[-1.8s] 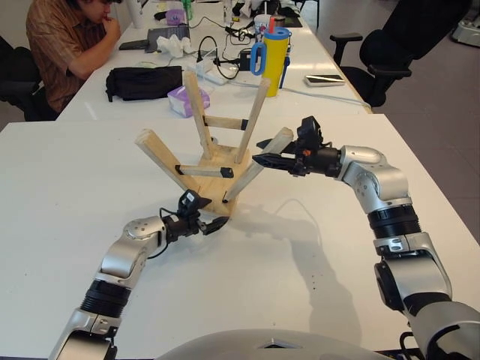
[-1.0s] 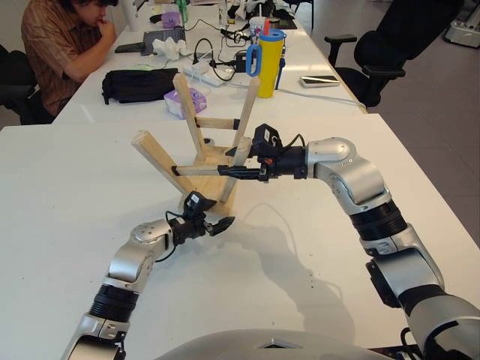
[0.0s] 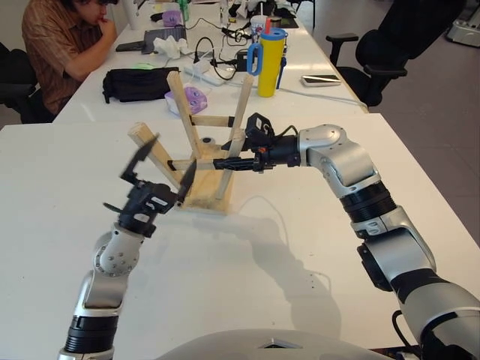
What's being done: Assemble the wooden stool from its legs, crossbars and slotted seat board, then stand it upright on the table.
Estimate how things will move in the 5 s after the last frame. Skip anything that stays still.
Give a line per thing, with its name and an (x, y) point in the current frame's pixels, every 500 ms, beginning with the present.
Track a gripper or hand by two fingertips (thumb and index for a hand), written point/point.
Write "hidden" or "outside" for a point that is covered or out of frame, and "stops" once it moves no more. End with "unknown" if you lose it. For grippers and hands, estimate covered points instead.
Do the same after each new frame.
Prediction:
wooden stool: (201, 152) (201, 155) (202, 154) (204, 150) (208, 149) (213, 149) (217, 148) (222, 148) (222, 149) (223, 158) (225, 171)
left gripper: (159, 134)/(196, 159) (173, 128)/(201, 152) (182, 141)/(205, 162) (183, 184)/(208, 197) (189, 194)/(214, 205) (197, 196)/(220, 207) (192, 185)/(219, 197) (133, 170)/(169, 173) (129, 157)/(164, 162) (150, 161)/(181, 172) (151, 175)/(180, 190)
right gripper: (214, 163)/(221, 147) (215, 166)/(221, 149) (217, 163)/(223, 146) (219, 152)/(229, 132) (226, 122)/(236, 110) (234, 88)/(243, 85) (266, 70)/(274, 70) (304, 100)/(311, 100) (278, 155)/(284, 152) (237, 181)/(242, 175) (211, 186)/(216, 181)
person's hand: (100, 22)/(103, 19) (103, 28)/(108, 25) (108, 29)/(113, 26) (112, 22)/(119, 19) (118, 22)/(125, 19) (125, 23)/(130, 21) (128, 24)/(133, 21) (130, 23)/(134, 21) (128, 24)/(133, 21) (122, 24)/(126, 21) (113, 23)/(118, 20)

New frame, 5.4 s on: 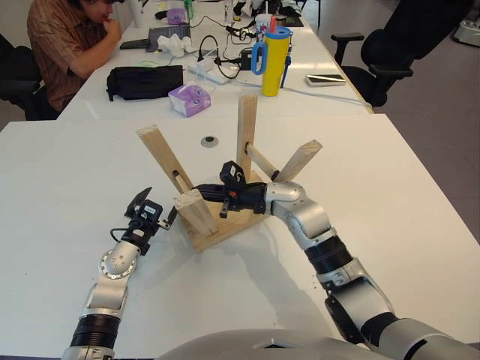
wooden stool: (227, 182) (228, 183) (228, 183) (227, 184) (234, 170) (240, 161) (239, 161) (236, 162) (237, 158) (239, 130) (177, 116)
left gripper: (151, 187)/(179, 203) (130, 221)/(161, 233) (144, 222)/(170, 238) (166, 214)/(186, 236) (169, 207)/(190, 224) (177, 196)/(198, 211) (192, 197)/(210, 216) (205, 211)/(221, 232) (218, 201)/(237, 214) (220, 153)/(235, 152) (134, 108)/(139, 115)
right gripper: (191, 190)/(196, 186) (271, 209)/(277, 207) (283, 208)/(289, 206) (278, 201)/(283, 200) (286, 189)/(292, 192) (295, 167)/(301, 173) (310, 145)/(314, 152) (325, 150)/(327, 156) (327, 159)/(329, 165) (321, 164)/(322, 170) (307, 166)/(309, 172)

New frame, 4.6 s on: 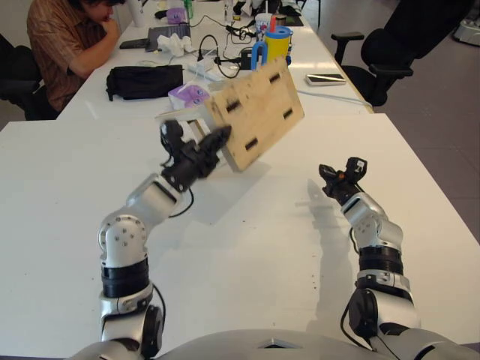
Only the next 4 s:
wooden stool: (236, 116) (163, 116) (155, 120) (153, 120) (145, 110) (135, 96) stops
left gripper: (216, 131)/(230, 127) (114, 102)/(116, 112) (103, 108)/(118, 126) (163, 152)/(176, 169) (137, 142)/(158, 153) (96, 122)/(119, 132) (178, 112)/(202, 114) (175, 88)/(201, 88) (180, 101)/(205, 102)
right gripper: (319, 165)/(322, 172) (304, 166)/(305, 172) (305, 175)/(306, 181) (302, 176)/(302, 183) (295, 178)/(295, 186) (285, 169)/(284, 182) (287, 133)/(292, 138) (274, 122)/(278, 128) (267, 124)/(271, 130)
person's hand: (104, 22)/(109, 20) (110, 23)/(115, 20) (105, 22)/(110, 20) (102, 22)/(107, 20) (102, 22)/(107, 19) (105, 21)/(110, 18) (131, 27)/(135, 28) outside outside

